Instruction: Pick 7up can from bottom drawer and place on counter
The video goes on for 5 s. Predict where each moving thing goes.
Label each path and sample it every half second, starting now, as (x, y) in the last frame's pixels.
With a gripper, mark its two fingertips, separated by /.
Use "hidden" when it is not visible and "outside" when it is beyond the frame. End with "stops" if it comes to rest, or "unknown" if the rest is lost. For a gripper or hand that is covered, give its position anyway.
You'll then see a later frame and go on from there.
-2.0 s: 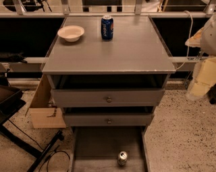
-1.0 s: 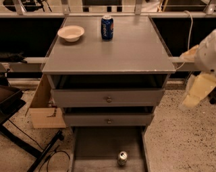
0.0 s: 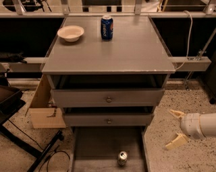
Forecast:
robot gripper: (169, 111)/(164, 148) (170, 118)/(163, 153) (165, 119)/(159, 154) (159, 122)/(154, 155) (153, 125)/(148, 157) (147, 128)/(143, 159) (137, 131)/(136, 161) (130, 135)/(130, 164) (124, 139)/(125, 168) (121, 143)/(122, 168) (116, 150)/(116, 164)

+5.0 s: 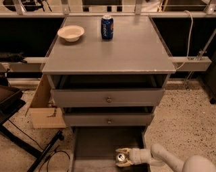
silver and green 7up can: (121, 160) (122, 160) (124, 160) (133, 160) (132, 161) (137, 142) (150, 113) (156, 100) (159, 90) (157, 61) (152, 44)
robot gripper: (116, 150)/(116, 164) (117, 151)/(118, 164) (119, 152)/(120, 164) (128, 150)/(128, 164) (126, 150)/(127, 164) (130, 130)/(130, 144) (142, 98)/(142, 112) (148, 86)/(147, 99) (152, 74)/(150, 86) (153, 44)/(149, 54) (152, 27)/(146, 34)

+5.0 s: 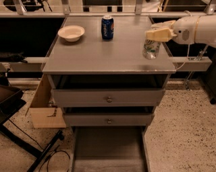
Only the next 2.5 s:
silver and green 7up can: (152, 44) (145, 42) (138, 46) stops
robot gripper: (152, 27)/(146, 34) (145, 27)/(139, 34) (137, 32)/(131, 39) (139, 31)/(131, 40) (142, 30)/(129, 42) (146, 27)/(129, 43)

